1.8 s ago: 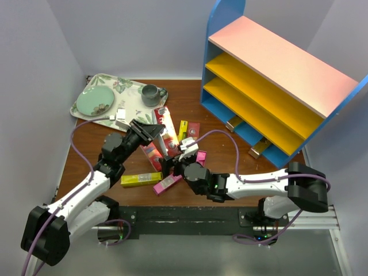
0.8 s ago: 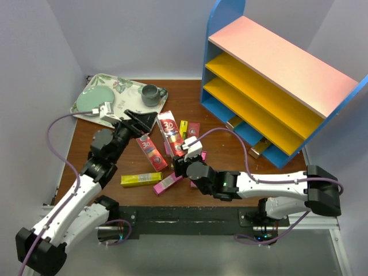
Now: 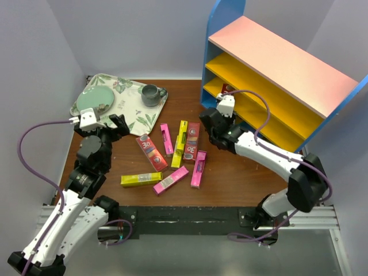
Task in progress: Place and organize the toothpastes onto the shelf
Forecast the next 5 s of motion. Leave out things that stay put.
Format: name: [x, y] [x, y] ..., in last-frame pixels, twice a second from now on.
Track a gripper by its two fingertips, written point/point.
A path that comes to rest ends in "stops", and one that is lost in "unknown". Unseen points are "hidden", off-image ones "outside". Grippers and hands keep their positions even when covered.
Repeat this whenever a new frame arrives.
red toothpaste box: [226, 98] hidden hidden hidden hidden hidden [223, 83] stops
robot's right gripper: [214, 121]/[227, 124] [212, 105]/[224, 108] [212, 98]/[225, 103] [208, 96]/[223, 102] [204, 94]/[219, 99] [199, 92]/[216, 95] [184, 101]/[202, 97] [181, 109]/[198, 102] [189, 105]/[206, 98] [194, 102]/[211, 95] [196, 101]/[213, 94]

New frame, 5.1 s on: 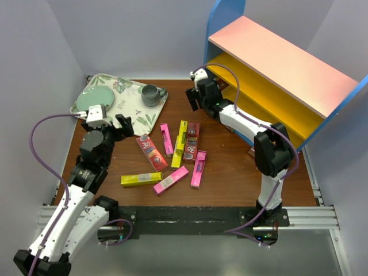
red toothpaste box: [152, 152] [152, 152] [152, 152] [152, 152] [152, 152] [152, 152] [152, 152] [168, 143] [211, 122] hidden hidden
robot's left gripper: [107, 120]/[129, 117] [107, 120]/[129, 117] [112, 122]/[133, 119] [120, 133]/[140, 130] stops
robot's right gripper: [197, 101]/[213, 93] [197, 100]/[214, 93] [192, 110]/[210, 102] [168, 149]/[183, 137] [154, 171]/[169, 160] [150, 168]/[163, 159] [152, 168]/[162, 162] [157, 161]/[168, 154] [202, 143]/[215, 141] [232, 130]/[245, 132] [236, 117]/[247, 122]

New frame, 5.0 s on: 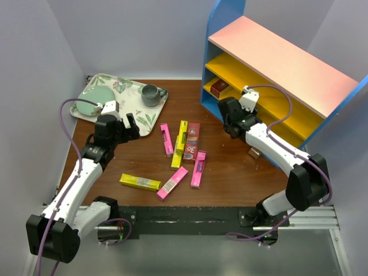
robot's right gripper: [236, 115]/[247, 120] [238, 113]/[250, 120] [235, 110]/[252, 120] [233, 112]/[252, 120] [226, 116]/[246, 123] [223, 114]/[244, 118] [210, 123]/[230, 120] [215, 123]/[234, 117] [222, 116]/[242, 111] [220, 115]/[241, 110] [216, 116]/[236, 110]

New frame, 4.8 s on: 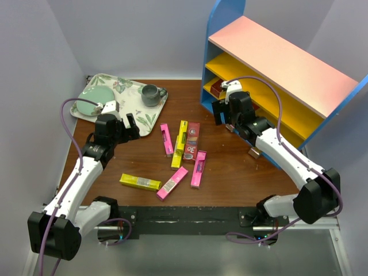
robot's left gripper: [118, 133]/[138, 129] [118, 133]/[138, 129] [119, 133]/[138, 129] [119, 133]/[138, 129] [119, 133]/[138, 129] [119, 133]/[138, 129] [119, 133]/[139, 129] [126, 134]/[145, 131] [147, 140]/[165, 140] [181, 142]/[200, 145] [187, 147]/[205, 151]
robot's right gripper: [218, 114]/[239, 108] [216, 122]/[235, 115] [222, 119]/[242, 113] [223, 120]/[243, 115] [224, 120]/[244, 114] [225, 120]/[245, 114] [222, 119]/[242, 114] [207, 135]/[226, 131] [209, 144]/[229, 141] [228, 146]/[249, 147] [232, 146]/[253, 148]

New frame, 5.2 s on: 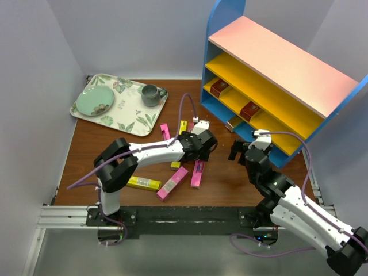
red toothpaste box: [191, 142] [191, 142] [191, 142] [192, 142] [193, 142] [195, 135] [195, 136] [191, 151] [188, 164] [188, 171] [187, 173]
robot's left gripper: [185, 149]/[202, 154] [182, 149]/[200, 153] [183, 148]/[199, 150] [185, 146]/[197, 148] [187, 148]/[200, 150] [187, 144]/[198, 147] [181, 137]/[189, 147] [177, 150]/[178, 164] [177, 162]/[176, 176] [177, 165]/[174, 179] [177, 166]/[174, 180]
robot's right gripper: [232, 146]/[253, 148] [232, 147]/[252, 149] [232, 147]/[252, 149] [232, 147]/[252, 149] [231, 147]/[251, 149] [228, 148]/[248, 148] [214, 151]/[233, 144] [208, 167]/[220, 151] [203, 175]/[210, 154] [193, 189]/[195, 167] [194, 182]/[196, 168]

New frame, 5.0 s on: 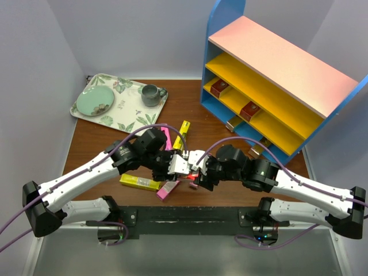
red toothpaste box: [187, 173] [190, 169] [198, 165] [228, 154] [251, 141] [262, 130] hidden hidden hidden hidden hidden
robot's left gripper: [177, 166]/[174, 180] [176, 161]/[174, 179] [159, 124]/[170, 146] [122, 105]/[145, 113] [110, 104]/[136, 108] [111, 104]/[136, 109] [112, 105]/[137, 110] [113, 105]/[138, 110] [115, 105]/[140, 111] stops
robot's right gripper: [194, 182]/[196, 167] [195, 181]/[198, 167] [205, 177]/[213, 166] [228, 165]/[241, 162] [246, 153]/[261, 155] [254, 145]/[269, 149] [265, 140]/[278, 145] [273, 133]/[285, 139] [273, 133]/[288, 142] [270, 127]/[291, 139] [245, 138]/[267, 140]

